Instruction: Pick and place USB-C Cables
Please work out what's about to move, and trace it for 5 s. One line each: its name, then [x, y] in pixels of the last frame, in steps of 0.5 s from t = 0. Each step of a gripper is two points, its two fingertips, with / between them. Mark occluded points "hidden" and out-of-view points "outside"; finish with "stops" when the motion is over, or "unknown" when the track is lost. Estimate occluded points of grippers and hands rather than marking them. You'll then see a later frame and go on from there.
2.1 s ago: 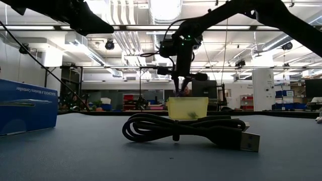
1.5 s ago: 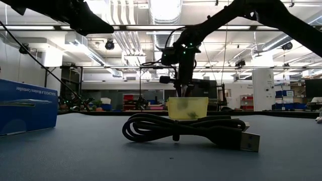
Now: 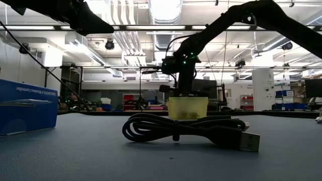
robot's left gripper: [113, 31]/[112, 29] [113, 29]/[113, 28] [115, 25]/[115, 23] [129, 28]/[130, 25] [141, 32]/[141, 28] [139, 26]/[139, 21] [139, 26]/[139, 22] [141, 19]/[141, 18] [135, 18]/[135, 17] stops
robot's right gripper: [174, 109]/[177, 109] [172, 104]/[178, 106] [181, 74]/[186, 75] [190, 41]/[192, 42] [200, 36]/[200, 39] [207, 36]/[206, 39] [207, 36]/[206, 39] [207, 35]/[207, 38] [256, 77]/[257, 79] outside outside

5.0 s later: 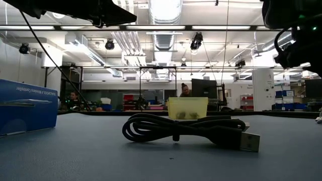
white coiled cable: [320, 119] [320, 119] [317, 113] [303, 105] [244, 80] [197, 42] [195, 35] [192, 28] [191, 23] [190, 20] [191, 20]
robot's left gripper: [135, 19]/[135, 18] [135, 19]/[135, 18] [135, 19]/[135, 18] [135, 19]/[135, 18] [135, 19]/[135, 17] [135, 18]/[136, 15] [151, 8]/[151, 4] [169, 21]/[170, 13] [182, 30]/[185, 20] [190, 38]/[194, 29] [192, 35]/[193, 33]
robot's right gripper: outside outside outside [317, 119]/[318, 118] [227, 74]/[228, 75] [186, 19]/[187, 21] [186, 12]/[186, 14] [186, 7]/[186, 9] [186, 8]/[186, 10] [187, 2]/[187, 4] [186, 2]/[187, 7]

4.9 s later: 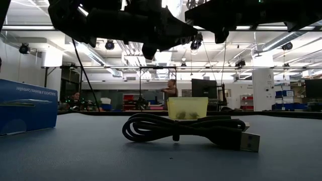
white coiled cable: [191, 20] [191, 21] [191, 22] [191, 24] [199, 52] [207, 77] [206, 53] [191, 66] [187, 85] [186, 88] [188, 89]
robot's left gripper: [192, 36]/[194, 32] [193, 34]/[193, 33] [193, 33]/[193, 33] [189, 42]/[192, 36] [161, 46]/[162, 42] [142, 22]/[145, 20] [129, 27]/[132, 29] [122, 33]/[124, 35] [110, 14]/[103, 10] outside outside
robot's right gripper: [186, 2]/[187, 6] outside/[187, 8] [187, 3]/[187, 5] [186, 8]/[186, 9] [190, 38]/[190, 39] [196, 65]/[196, 66] [200, 48]/[200, 49] [179, 58]/[180, 59] [180, 82]/[181, 83] [179, 83]/[179, 83] [182, 85]/[182, 85]

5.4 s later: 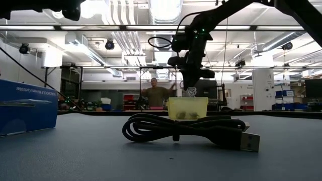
white coiled cable: [189, 90] [189, 99] [189, 105] [188, 109] stops
robot's left gripper: outside outside outside outside outside outside outside outside outside [133, 6]/[133, 5] [153, 3]/[152, 2]
robot's right gripper: [183, 86]/[184, 86] [183, 95]/[183, 96] [180, 101]/[181, 101] [178, 102]/[180, 103] [179, 93]/[184, 95] [177, 68]/[181, 70] [166, 53]/[169, 55] [154, 43]/[156, 46] [163, 40]/[163, 43] [179, 17]/[179, 20] [203, 10]/[202, 12]

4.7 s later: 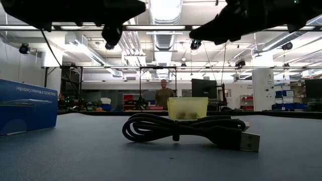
robot's left gripper: [143, 7]/[143, 6] [166, 1]/outside [198, 6]/[198, 5] [197, 2]/[198, 1] [195, 12]/[195, 10] [192, 18]/[193, 17] [192, 8]/[192, 6] outside outside [205, 49]/[206, 48] [185, 78]/[186, 74]
robot's right gripper: [188, 19]/[188, 21] [215, 5]/[214, 7] [235, 4]/[234, 5] [234, 10]/[233, 11] [236, 10]/[236, 11] [236, 11]/[236, 12] [245, 2]/[244, 3] outside/[254, 1] outside stops

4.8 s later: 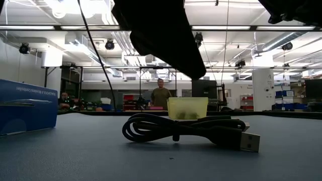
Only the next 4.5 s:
black coiled USB cable: [190, 131] [190, 131] [198, 112] [206, 93] [214, 73] [196, 78] [183, 80] [179, 80] [180, 83] [180, 85]
robot's left gripper: [188, 72]/[188, 70] [182, 108]/[183, 106] [174, 137]/[173, 142] [180, 130]/[180, 131] [206, 79]/[207, 78] [198, 77]/[199, 76] [177, 81]/[178, 81] [182, 84]/[183, 84] [181, 88]/[182, 88] [180, 89]/[181, 89]
robot's right gripper: outside outside outside outside outside outside [256, 3]/[255, 4] stops

